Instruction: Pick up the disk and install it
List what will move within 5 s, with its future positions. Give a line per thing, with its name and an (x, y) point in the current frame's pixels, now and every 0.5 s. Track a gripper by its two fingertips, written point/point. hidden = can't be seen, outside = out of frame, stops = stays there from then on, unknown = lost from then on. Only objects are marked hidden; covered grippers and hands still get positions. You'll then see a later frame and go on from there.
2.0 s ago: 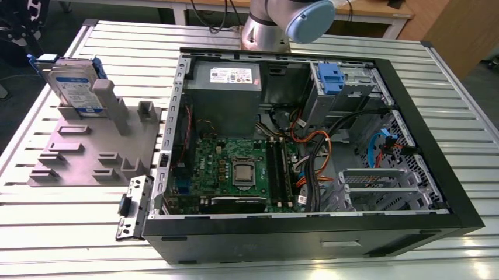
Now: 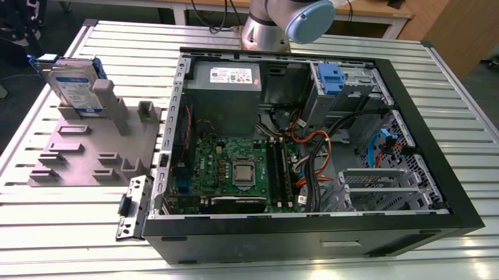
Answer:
gripper: (38, 54)/(38, 54) (39, 54)/(39, 54) (39, 54)/(39, 54) (39, 54)/(39, 54) (39, 54)/(39, 54) (43, 52)/(36, 57) (46, 50)/(36, 57) (49, 45)/(38, 54) stops

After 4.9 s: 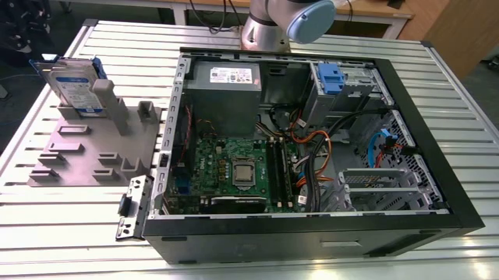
gripper: (49, 47)/(39, 58) (50, 48)/(38, 60) (50, 49)/(38, 62) (50, 51)/(39, 63) (51, 51)/(40, 64) (52, 51)/(39, 66) (52, 52)/(39, 67) (52, 52)/(39, 68) (52, 53)/(40, 68) (53, 54)/(40, 69) (55, 57)/(42, 72)

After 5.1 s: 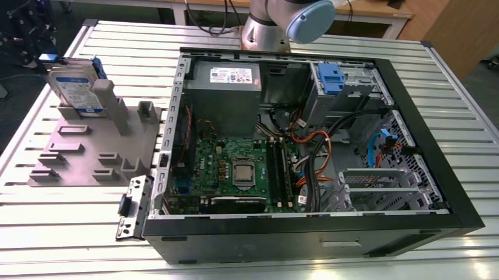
gripper: (55, 57)/(42, 72) (56, 59)/(44, 75) (57, 61)/(45, 76) (57, 62)/(45, 77) (57, 62)/(45, 77) (58, 62)/(46, 77) (59, 63)/(47, 78) (60, 64)/(48, 79) stops

